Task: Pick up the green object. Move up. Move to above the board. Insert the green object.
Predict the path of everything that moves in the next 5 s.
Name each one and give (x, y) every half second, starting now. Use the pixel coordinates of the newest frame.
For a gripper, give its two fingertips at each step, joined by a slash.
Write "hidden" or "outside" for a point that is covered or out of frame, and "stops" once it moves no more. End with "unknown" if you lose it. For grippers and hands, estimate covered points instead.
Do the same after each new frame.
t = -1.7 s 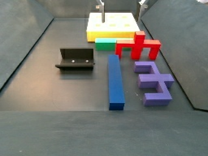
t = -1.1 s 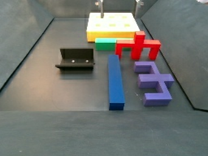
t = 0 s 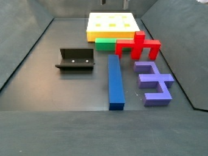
gripper: (103, 3)/(124, 7) (104, 1)/(119, 7) (106, 4)/(114, 11) (110, 12)/(113, 20) (113, 15)/(116, 23) (117, 25)/(120, 34) (117, 28)/(119, 37) (115, 27)/(117, 36) (108, 32)/(108, 42) (107, 36)/(107, 46) (110, 38)/(110, 47)

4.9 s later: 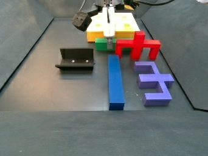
green bar: (119, 44) (119, 44) (119, 44) (119, 44) (119, 45) (119, 44) (120, 43) (121, 40) (126, 20) (132, 0) hidden
gripper: (109, 37)/(109, 47) (110, 38)/(110, 48) (110, 38)/(110, 48) (110, 38)/(110, 48) (110, 40)/(110, 45) (110, 39)/(110, 43) (112, 39)/(112, 43) (111, 35)/(111, 39) (113, 15)/(113, 18) outside outside

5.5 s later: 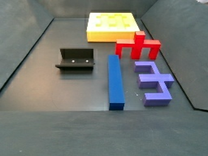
green bar: hidden hidden hidden hidden hidden hidden (114, 4) (114, 9) (115, 15) (116, 18) (116, 19)
gripper: outside outside outside outside outside outside outside (108, 11)/(116, 11) (110, 14)/(118, 14) (111, 18)/(119, 18) (112, 18)/(120, 18)

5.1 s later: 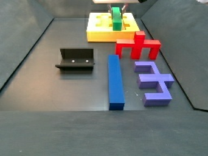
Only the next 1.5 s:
green bar: (116, 19) (122, 16) (121, 18) (120, 19)
gripper: (112, 18)/(120, 18) (117, 15)/(125, 15) (116, 17)/(124, 17) (116, 19)/(124, 19)

